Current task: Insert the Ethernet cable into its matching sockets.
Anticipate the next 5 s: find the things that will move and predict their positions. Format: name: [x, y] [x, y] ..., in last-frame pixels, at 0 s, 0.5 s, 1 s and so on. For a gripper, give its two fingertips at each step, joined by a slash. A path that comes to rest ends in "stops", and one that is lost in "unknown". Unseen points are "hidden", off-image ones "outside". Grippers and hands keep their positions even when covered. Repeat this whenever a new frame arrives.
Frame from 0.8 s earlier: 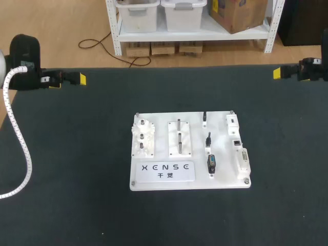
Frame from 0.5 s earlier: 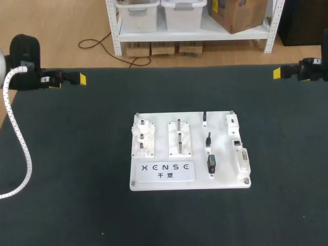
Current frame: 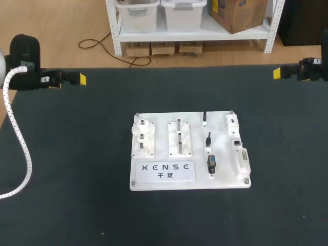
robot's left gripper: [59, 85]/[83, 82] [59, 85]/[83, 82] [89, 68]/[109, 75] [128, 72]/[138, 89] [151, 95]/[146, 119] [157, 103]/[153, 126] [157, 112]/[156, 136] stops
robot's right gripper: [276, 76]/[298, 78] [276, 76]/[298, 78] [276, 76]/[298, 78] [276, 76]/[298, 78] [276, 76]/[298, 78] [276, 76]/[298, 78] [276, 76]/[298, 78] [276, 76]/[298, 78] [251, 73]/[276, 76] [232, 80]/[262, 84] [204, 104]/[238, 105]

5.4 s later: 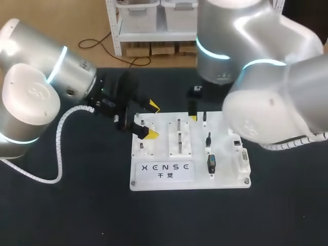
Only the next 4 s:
black Ethernet cable plug: [209, 140] [209, 140] [209, 140] [209, 139] [211, 137] [217, 133] [232, 127] [239, 133] [240, 135]
robot's right gripper: [198, 119]/[232, 119] [195, 135]/[228, 134] [196, 142]/[225, 141] [206, 142]/[216, 142] [208, 141]/[212, 141] [212, 132]/[217, 132] [229, 128]/[234, 127] [237, 135]/[242, 135] [237, 136]/[242, 136]

